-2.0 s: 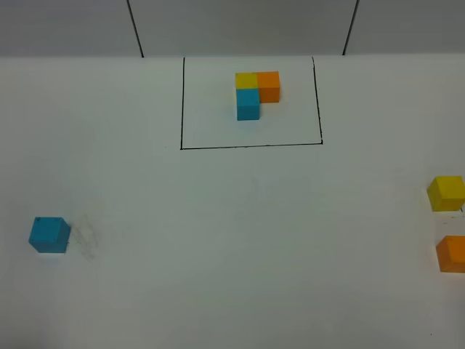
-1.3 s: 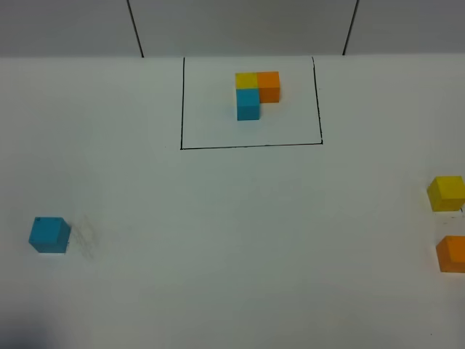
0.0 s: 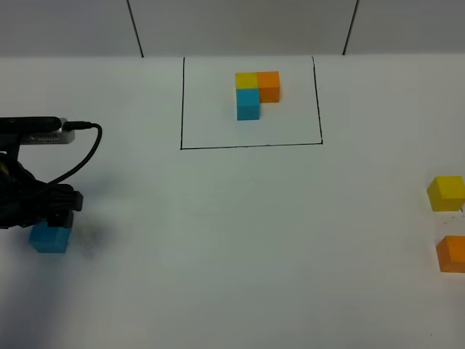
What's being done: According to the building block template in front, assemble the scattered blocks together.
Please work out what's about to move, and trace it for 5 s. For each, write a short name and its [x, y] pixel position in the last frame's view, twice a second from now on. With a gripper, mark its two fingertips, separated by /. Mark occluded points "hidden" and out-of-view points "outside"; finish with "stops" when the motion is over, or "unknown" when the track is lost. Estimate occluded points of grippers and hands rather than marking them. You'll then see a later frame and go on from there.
blue cube: [49, 235] [49, 235] [53, 232] [99, 216] [201, 207] hidden hidden hidden [243, 244] stops
left gripper: [64, 226]/[4, 227] [77, 236]/[17, 236] [83, 237]/[29, 236] [111, 215]/[85, 217] [217, 200]/[207, 224] [247, 226]/[245, 252] [246, 233]/[247, 259] [211, 202]/[196, 246] [157, 164]/[110, 202] outside outside

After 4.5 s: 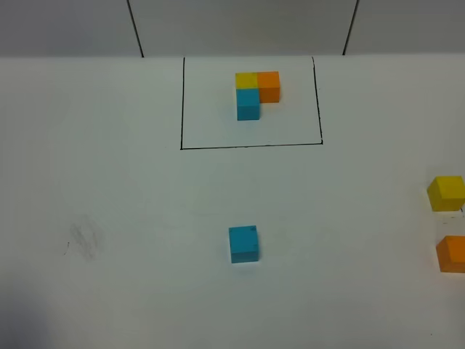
right gripper: outside outside outside outside outside outside outside outside outside [433, 163]/[464, 161] [429, 180]/[464, 178]

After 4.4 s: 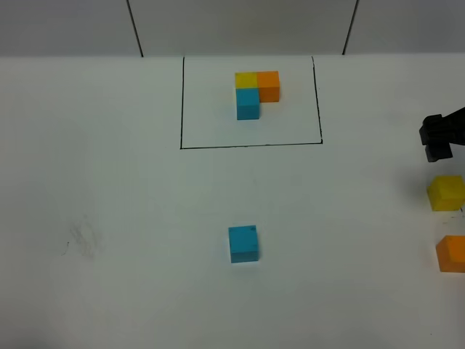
yellow cube: [447, 193] [447, 193] [447, 193] [443, 190] [391, 153] [308, 162] [259, 184] [242, 202] [241, 211] [241, 215] [241, 217]
right gripper: [434, 159]/[464, 157] [429, 176]/[464, 174] [425, 193]/[464, 192] [430, 193]/[459, 191] [376, 156]/[408, 155] [292, 164]/[325, 162] [244, 188]/[276, 184] [227, 206]/[258, 202] [225, 215]/[257, 212] [226, 220]/[257, 217] [221, 217]/[262, 212]

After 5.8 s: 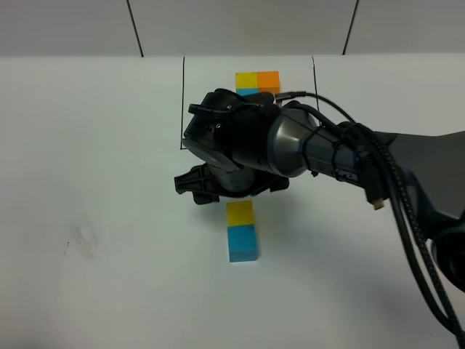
orange cube: hidden [455, 254] [455, 254] [455, 254] [455, 254] [455, 254] [458, 254] [408, 206] [336, 198] [287, 205] [273, 209]
right gripper: [206, 202]/[278, 190] [323, 94]/[389, 86] outside outside [449, 233]/[464, 231] [440, 246]/[464, 244] [443, 265]/[464, 261] [415, 198]/[402, 219] [341, 188]/[336, 214] [290, 194]/[289, 220] [276, 197]/[276, 224]

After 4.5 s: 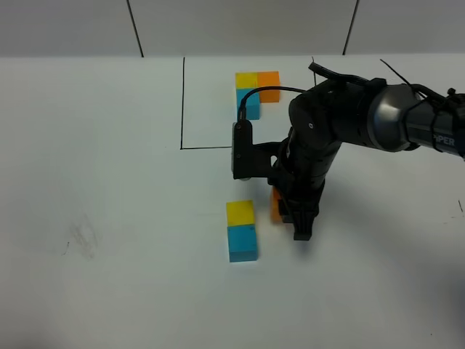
orange cube: [285, 206] [272, 209] [267, 217] [265, 217] stops
right gripper: [288, 194]/[287, 220] [275, 198]/[275, 224] [270, 205]/[270, 231] [269, 202]/[270, 237] [268, 200]/[270, 244] [369, 142]/[382, 173] outside outside outside outside outside

